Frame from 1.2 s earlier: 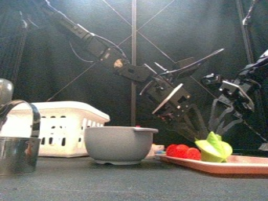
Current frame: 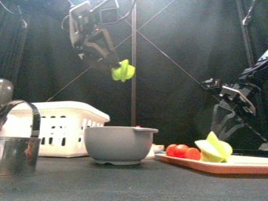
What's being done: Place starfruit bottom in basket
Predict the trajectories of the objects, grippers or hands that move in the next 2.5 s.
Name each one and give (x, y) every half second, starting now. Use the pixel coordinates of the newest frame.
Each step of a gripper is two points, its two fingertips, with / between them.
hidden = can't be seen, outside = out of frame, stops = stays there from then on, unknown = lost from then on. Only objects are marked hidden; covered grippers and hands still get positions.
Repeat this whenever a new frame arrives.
green starfruit bottom piece: (123, 70) (103, 95) (82, 119) (65, 139) (64, 142) (64, 142)
left gripper: (120, 67)/(113, 70) (100, 91)/(94, 93) (80, 115)/(74, 117) (64, 136)/(58, 137) (65, 138)/(55, 140) (70, 131)/(56, 133)

